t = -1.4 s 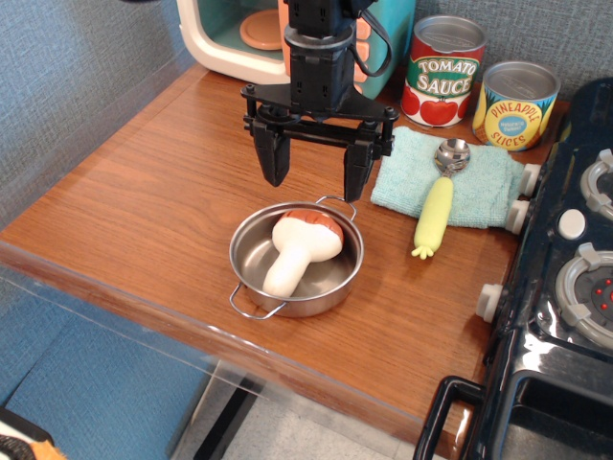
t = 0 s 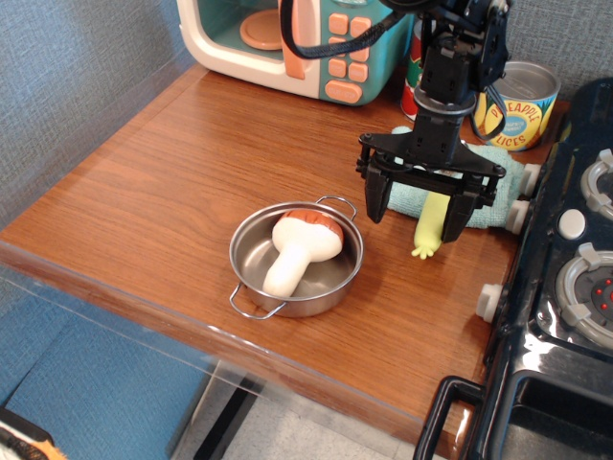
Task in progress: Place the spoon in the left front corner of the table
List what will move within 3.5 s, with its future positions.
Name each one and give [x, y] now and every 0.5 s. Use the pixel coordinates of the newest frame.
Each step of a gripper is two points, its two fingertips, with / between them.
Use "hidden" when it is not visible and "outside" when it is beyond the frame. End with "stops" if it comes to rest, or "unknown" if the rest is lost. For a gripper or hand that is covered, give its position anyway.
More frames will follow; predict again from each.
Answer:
spoon with yellow-green handle: [440, 198] [435, 201] [437, 168] [343, 127] [179, 116] [116, 160] [106, 174] [107, 176]
black robot gripper: [374, 222]/[448, 242] [388, 237]/[438, 250] [397, 214]/[436, 222] [297, 171]/[335, 179] [129, 153]/[162, 162] [61, 191]/[89, 201] [55, 204]/[94, 221] [38, 173]/[89, 193]

